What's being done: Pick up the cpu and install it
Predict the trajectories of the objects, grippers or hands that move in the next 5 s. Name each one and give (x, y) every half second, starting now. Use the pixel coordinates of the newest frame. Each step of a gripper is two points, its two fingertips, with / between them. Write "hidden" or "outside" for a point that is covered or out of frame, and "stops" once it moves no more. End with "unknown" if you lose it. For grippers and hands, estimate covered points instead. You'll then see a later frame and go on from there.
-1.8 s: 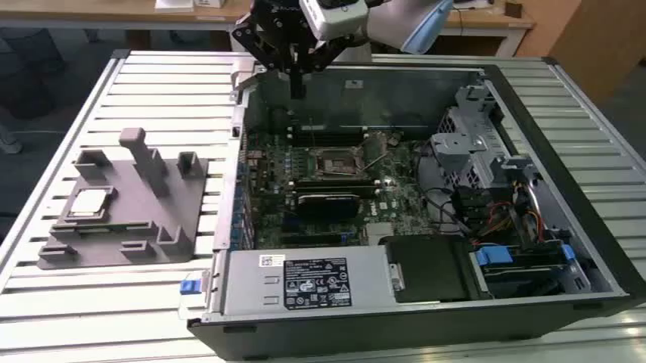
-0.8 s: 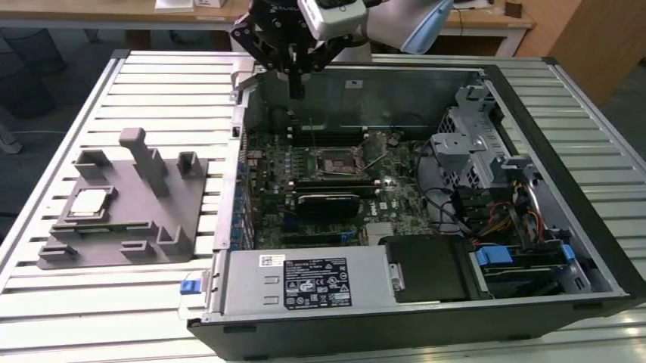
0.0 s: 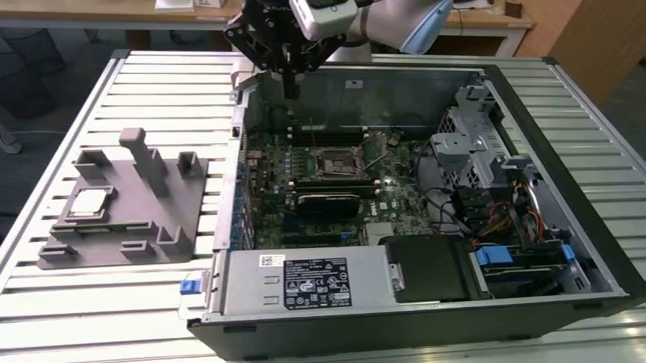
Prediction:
gripper: (291, 106)/(291, 106) (287, 106)/(287, 106) (283, 106)/(282, 106) (279, 106)/(278, 106) (274, 106)/(274, 106) (270, 106)/(270, 106) (266, 107)/(266, 107) (261, 107)/(261, 107) (257, 107)/(256, 107) (250, 107)/(250, 107) (240, 107)/(239, 107)

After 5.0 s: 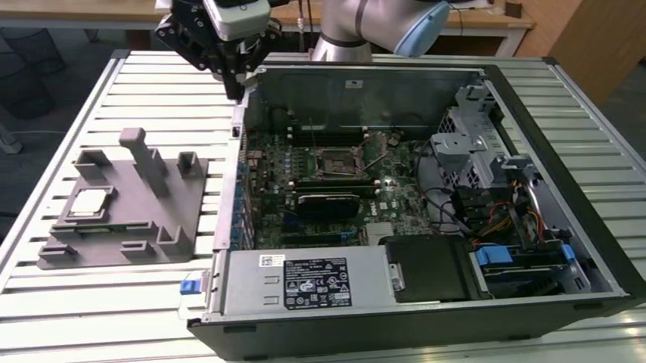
gripper: (240, 107)/(239, 107) (227, 106)/(226, 106) (211, 105)/(211, 105) (199, 104)/(199, 104) (188, 104)/(187, 104) (176, 104)/(176, 104) (161, 103)/(160, 103) (143, 104)/(142, 104) (125, 105)/(124, 105) (112, 107)/(112, 107) (106, 112)/(106, 112)

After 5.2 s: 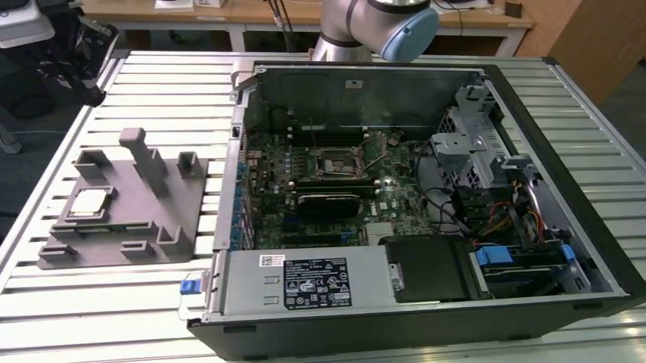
gripper: (103, 114)/(103, 114) (89, 116)/(89, 116) (76, 116)/(75, 116) (64, 116)/(64, 116) (53, 117)/(52, 117) (42, 117)/(42, 117) (33, 118)/(32, 118) (26, 118)/(26, 118) stops

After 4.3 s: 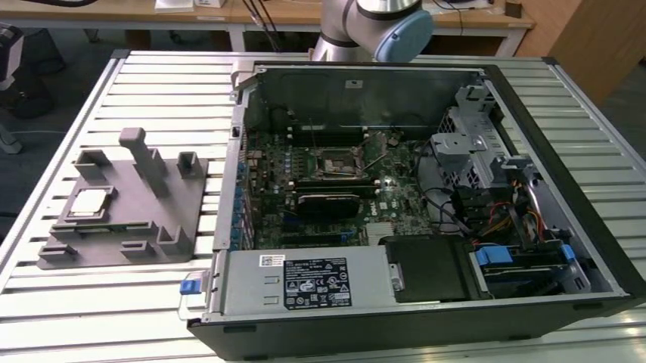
gripper: (24, 118)/(23, 118) (26, 119)/(25, 119) (28, 122)/(27, 122) (40, 126)/(19, 127) (51, 130)/(15, 132) (59, 132)/(10, 134) (60, 134)/(11, 136) (62, 136)/(14, 139) (64, 139)/(17, 142) (67, 143)/(20, 146) (69, 146)/(22, 148)

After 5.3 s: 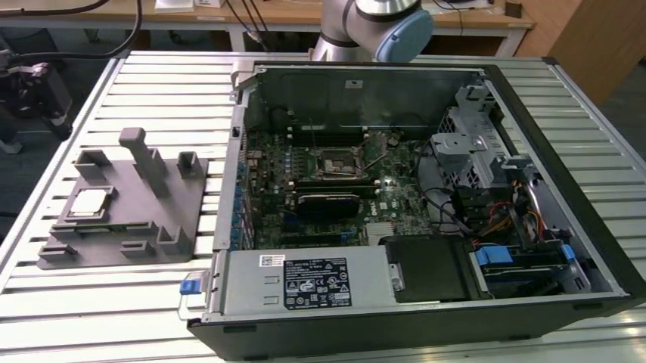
gripper: (70, 147)/(24, 150) (72, 150)/(26, 153) (74, 153)/(28, 156) (76, 155)/(30, 158) (77, 159)/(32, 162) (79, 162)/(33, 166) (80, 166)/(35, 169) stops

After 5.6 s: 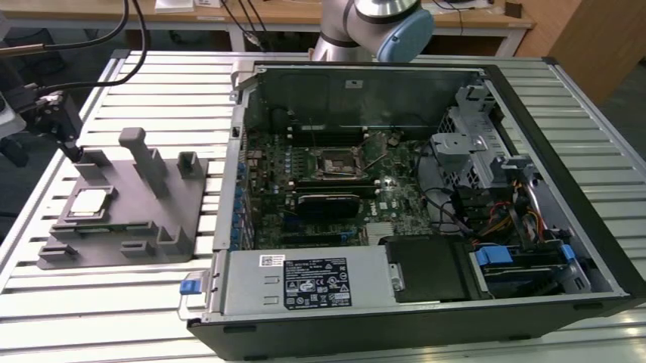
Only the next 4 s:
gripper: (81, 168)/(36, 173) (82, 168)/(37, 175) (83, 171)/(38, 176) (85, 174)/(41, 178) (85, 175)/(42, 178) (85, 175)/(42, 178) (87, 176)/(44, 179) stops

